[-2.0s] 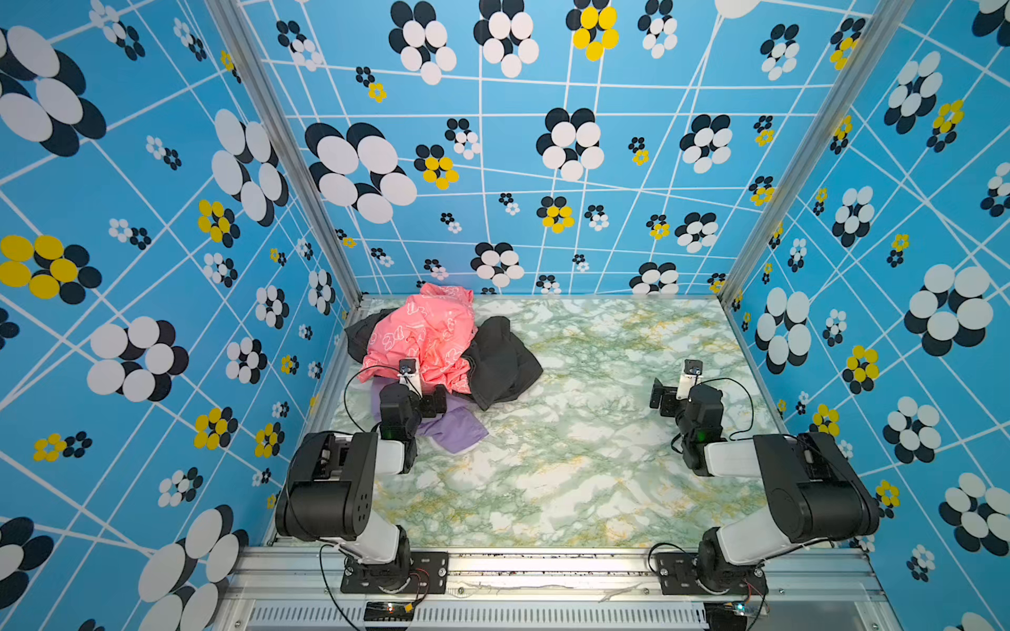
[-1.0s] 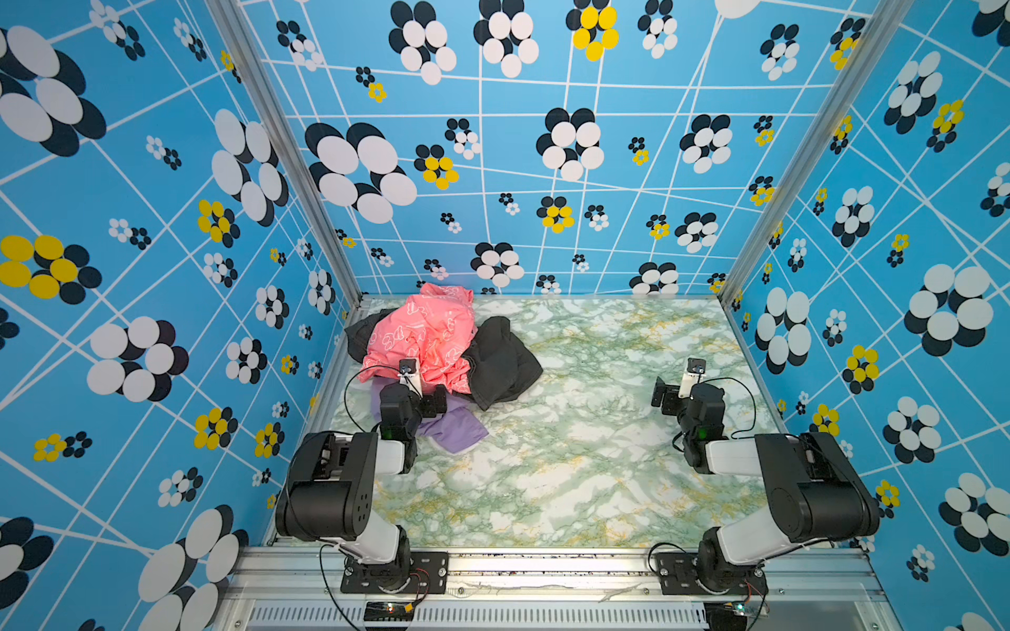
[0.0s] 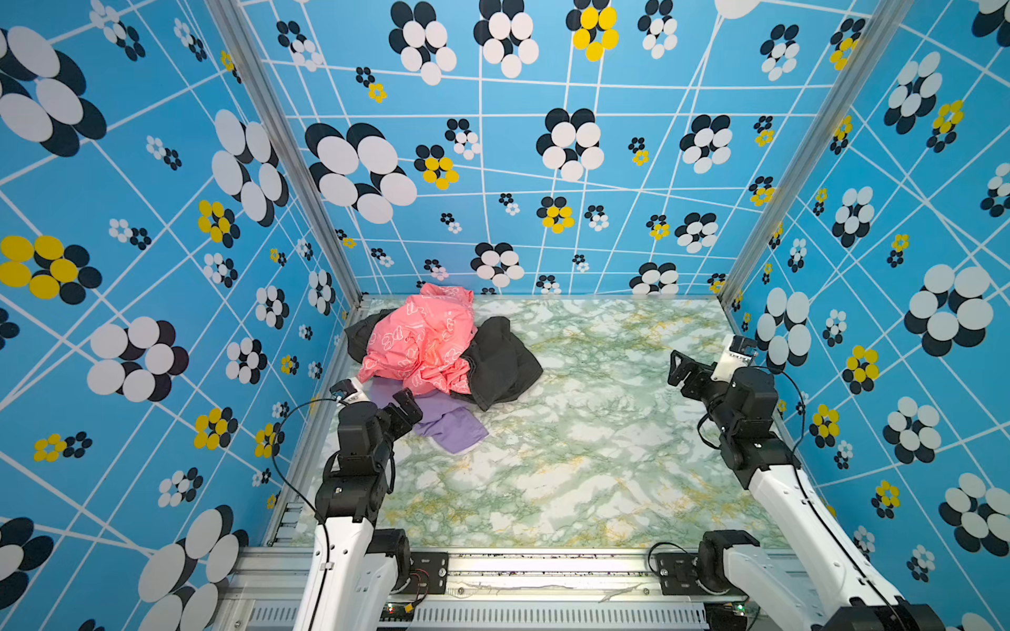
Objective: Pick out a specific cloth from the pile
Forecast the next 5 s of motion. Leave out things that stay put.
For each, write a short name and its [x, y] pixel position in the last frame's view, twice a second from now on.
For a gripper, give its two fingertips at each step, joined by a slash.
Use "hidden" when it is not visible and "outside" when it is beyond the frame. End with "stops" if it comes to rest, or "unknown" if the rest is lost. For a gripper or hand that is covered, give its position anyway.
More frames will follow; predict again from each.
purple cloth: [429, 404] [429, 404] [429, 404] [429, 404] [429, 404] [428, 404] [423, 405] [415, 404] [403, 401] [391, 383] [405, 356]
black cloth: [461, 357] [461, 357] [461, 357] [461, 357] [461, 357] [460, 357] [459, 362] [457, 373] [452, 387] [444, 399] [440, 404]
left gripper: [360, 404]/[402, 393] [386, 416]/[418, 412] [397, 419]/[424, 418] [407, 413]/[426, 418] [415, 406]/[425, 411] [412, 389]/[418, 392] [403, 367]/[408, 370] [394, 355]/[399, 358] [386, 344]/[391, 347] [380, 309]/[384, 314] [410, 263]/[414, 267]
right gripper: [674, 352]/[709, 364] [651, 364]/[687, 370] [622, 381]/[658, 377] [604, 396]/[636, 381] stops

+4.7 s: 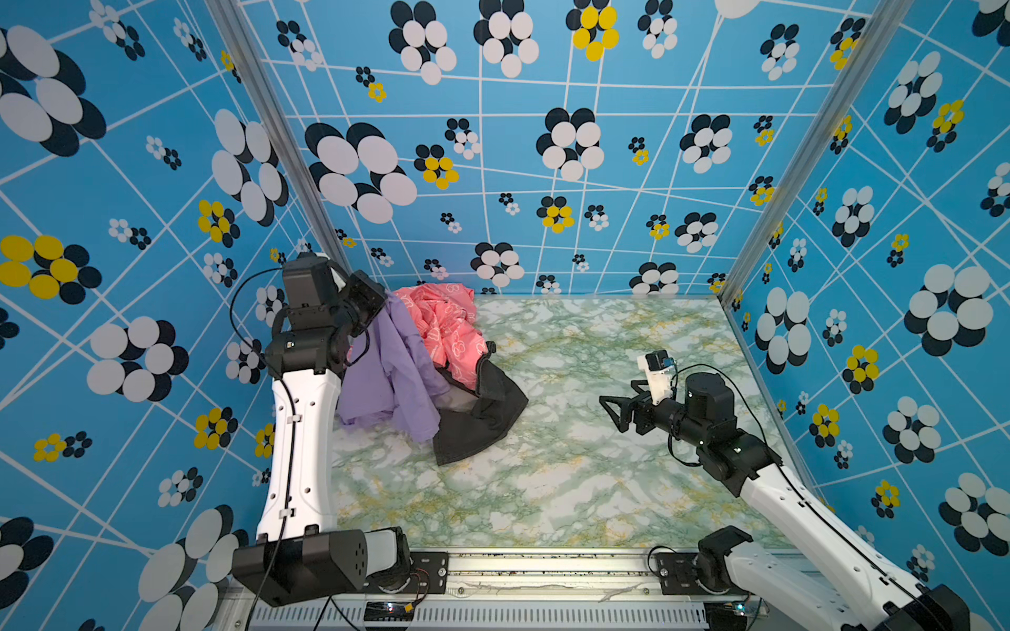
purple cloth: [388, 372] [413, 347] [448, 360] [481, 390] [480, 393] [480, 393] [480, 393] [480, 392] [475, 386] [484, 364] [537, 343]
left gripper: [380, 292]/[385, 297] [424, 248]/[429, 253] [488, 283]/[493, 287] [535, 350]/[546, 352] [462, 333]/[497, 328] [426, 375]/[460, 377] [413, 400]/[441, 409] [420, 402]/[435, 411] [430, 370]/[436, 375] [473, 295]/[478, 300] [582, 251]/[587, 255]
right gripper: [600, 398]/[631, 382] [601, 396]/[633, 382] [605, 393]/[640, 380] [611, 389]/[648, 378] [614, 385]/[652, 377] [612, 387]/[649, 378] [610, 387]/[646, 378] [609, 386]/[645, 377] [609, 386]/[645, 377] [614, 383]/[651, 375] [640, 373]/[682, 371]

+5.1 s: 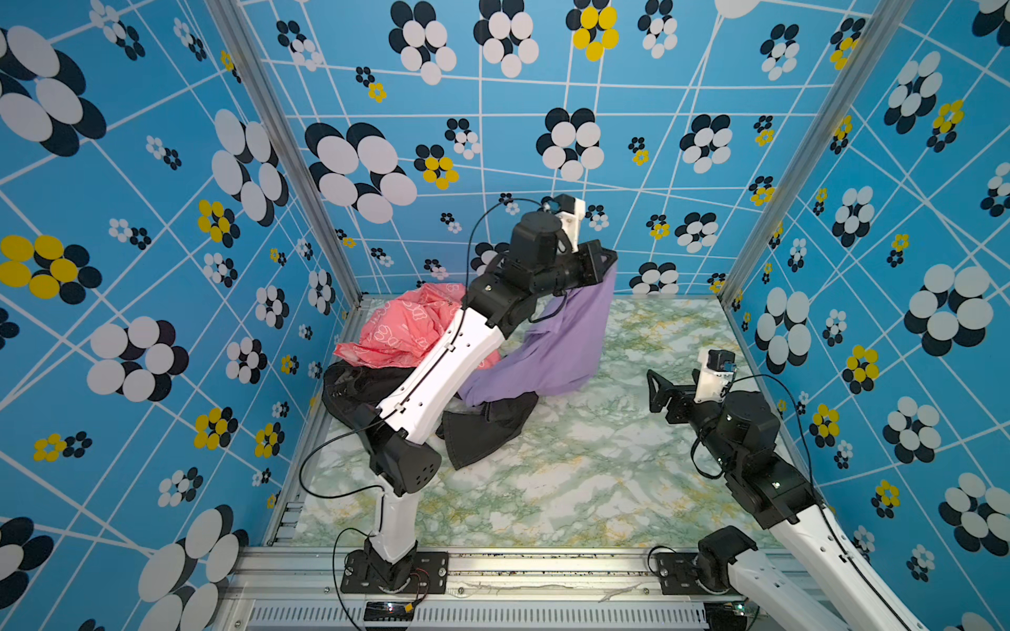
purple cloth: [551, 344] [570, 391] [570, 390] [570, 390] [570, 387] [570, 384] [573, 369] [647, 285] [679, 314] [658, 324] [600, 313]
left gripper: [611, 252]/[615, 256] [609, 315]/[642, 315] [491, 338]/[526, 334] [437, 375]/[473, 369] [442, 380]/[471, 374] [449, 383]/[468, 379] stops
right gripper: [649, 371]/[693, 371] [680, 369]/[724, 377] [615, 380]/[655, 371] [551, 445]/[571, 418] [533, 432]/[550, 409] [522, 417]/[533, 402] [572, 354]/[577, 350] [689, 217]/[693, 213] [681, 259]/[686, 256] [632, 276]/[637, 273] [612, 252]/[616, 249]

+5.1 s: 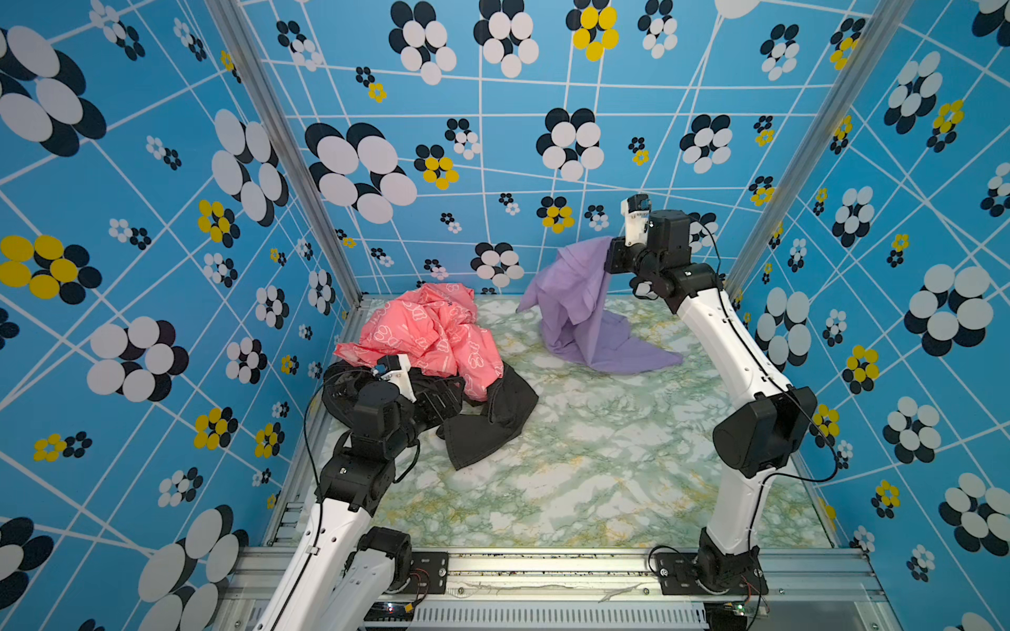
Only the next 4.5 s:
purple cloth: [587, 311] [631, 340] [663, 352] stops
left gripper: [454, 383]/[464, 380] [454, 384]/[464, 381] [446, 386]/[461, 385] [418, 389]/[451, 388] [396, 388]/[437, 383] [390, 398]/[434, 396] [393, 396]/[437, 396] [398, 395]/[442, 395] [400, 388]/[444, 388] [401, 383]/[445, 383]
right gripper: [609, 246]/[614, 243] [686, 290]/[694, 290] [710, 307]/[734, 322] [717, 288]/[747, 309] [694, 320]/[732, 337] [670, 376]/[711, 384] [660, 380]/[702, 383] stops

